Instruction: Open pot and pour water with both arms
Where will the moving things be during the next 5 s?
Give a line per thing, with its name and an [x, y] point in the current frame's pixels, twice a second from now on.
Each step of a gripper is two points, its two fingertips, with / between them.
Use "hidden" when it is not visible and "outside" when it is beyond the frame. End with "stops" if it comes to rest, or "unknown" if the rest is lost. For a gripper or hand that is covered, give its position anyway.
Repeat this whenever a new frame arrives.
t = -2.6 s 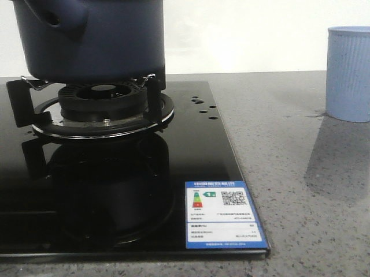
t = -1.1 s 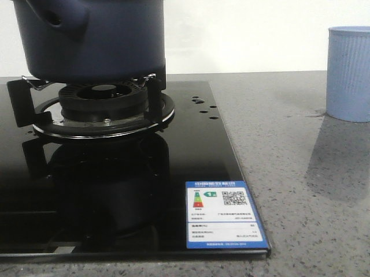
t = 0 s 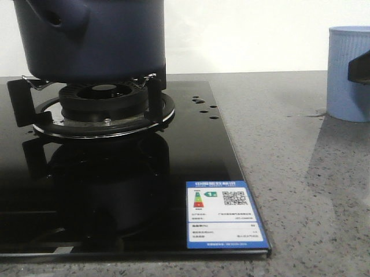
right black gripper: [349, 71]/[369, 66] [327, 81]/[369, 74] [319, 80]/[368, 75] outside outside outside outside outside outside outside outside

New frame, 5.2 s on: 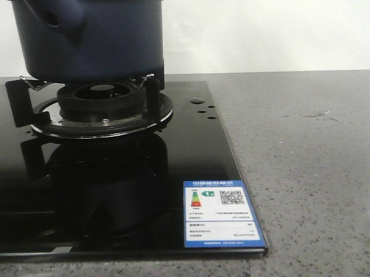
light blue ribbed cup: hidden hidden hidden hidden hidden [366, 41] [362, 65] [361, 69] [361, 73] stops
right black gripper: outside outside outside outside outside [350, 51]/[369, 46] [342, 77]/[369, 73] [341, 86]/[369, 80] [341, 95]/[369, 88] [358, 100]/[369, 92] outside

